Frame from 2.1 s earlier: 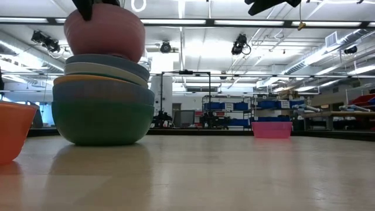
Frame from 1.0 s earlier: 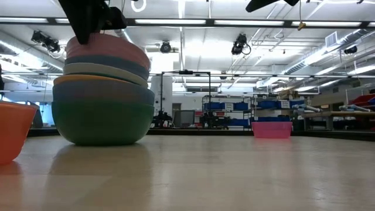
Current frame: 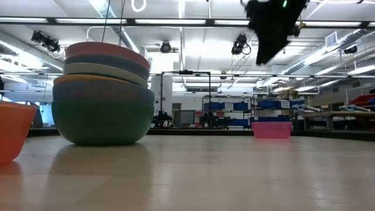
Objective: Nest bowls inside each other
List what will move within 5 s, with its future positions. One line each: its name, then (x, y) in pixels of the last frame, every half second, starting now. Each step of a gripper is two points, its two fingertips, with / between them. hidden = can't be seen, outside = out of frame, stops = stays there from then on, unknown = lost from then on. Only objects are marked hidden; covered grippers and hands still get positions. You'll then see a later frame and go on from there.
small translucent pink bowl: (272, 130) (272, 130) (272, 130) (273, 129) (275, 129) (277, 129) (226, 97) (185, 8) (185, 6) (151, 21) hidden
robot's left gripper: outside outside outside outside outside outside outside outside (128, 5)/(128, 5) outside outside
robot's right gripper: (259, 62)/(264, 61) (249, 86)/(255, 87) (257, 96)/(263, 97) (266, 118)/(273, 118) (272, 125)/(276, 125) (265, 123)/(265, 123) (217, 80)/(217, 80) outside outside outside (115, 10)/(115, 10)

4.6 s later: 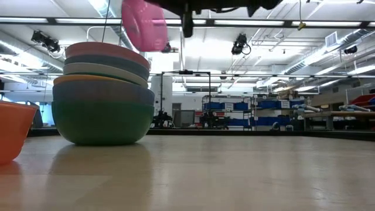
robot's left gripper: outside outside outside outside outside (11, 34)/outside outside outside outside outside outside
robot's right gripper: outside (115, 17)/(115, 17) (115, 24)/(117, 29) outside (153, 49)/(153, 55) (216, 12)/(217, 11) outside outside outside stops

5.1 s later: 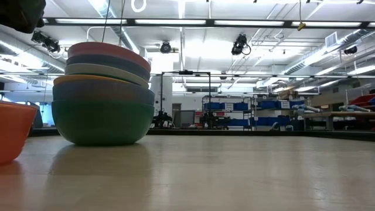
small translucent orange bowl: (2, 132) (4, 131) (12, 78) (71, 18) (112, 13) (122, 34) (122, 41) (112, 45) (108, 51) (111, 48) (112, 50)
robot's left gripper: outside outside outside outside (134, 10)/(134, 10) (138, 39)/(138, 39) (130, 40)/(130, 40) (124, 39)/(124, 39) (114, 55)/(114, 55) (122, 47)/(122, 46) (119, 46)/(120, 45)

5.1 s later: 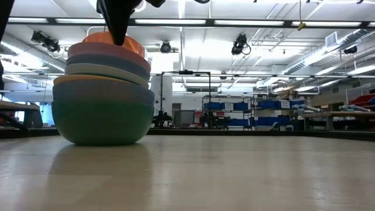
robot's left gripper: (119, 46)/(120, 45) (116, 47)/(119, 43) (140, 2)/outside outside outside outside outside outside outside outside outside

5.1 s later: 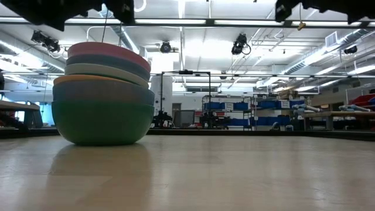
robot's left gripper: outside (126, 8)/outside (119, 37)/(107, 28) (122, 55)/(113, 48) (122, 34)/(112, 23) outside outside outside (87, 3)/outside (83, 9)/outside (83, 18)/(66, 5)
robot's right gripper: outside (276, 9)/(271, 16) (277, 46)/(274, 51) (277, 58)/(274, 62) (276, 62)/(273, 65) (277, 61)/(274, 65) (278, 58)/(274, 62) (277, 48)/(274, 53) (277, 44)/(273, 49) (290, 11)/(285, 18) (295, 16)/(290, 23)

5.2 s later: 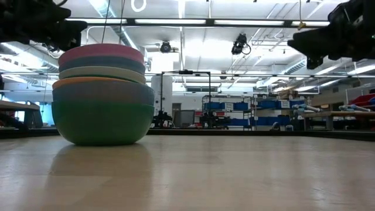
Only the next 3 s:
robot's left gripper: (85, 24)/(69, 12) (87, 28)/(72, 19) stops
robot's right gripper: (294, 32)/(290, 37) (295, 50)/(290, 54) stops

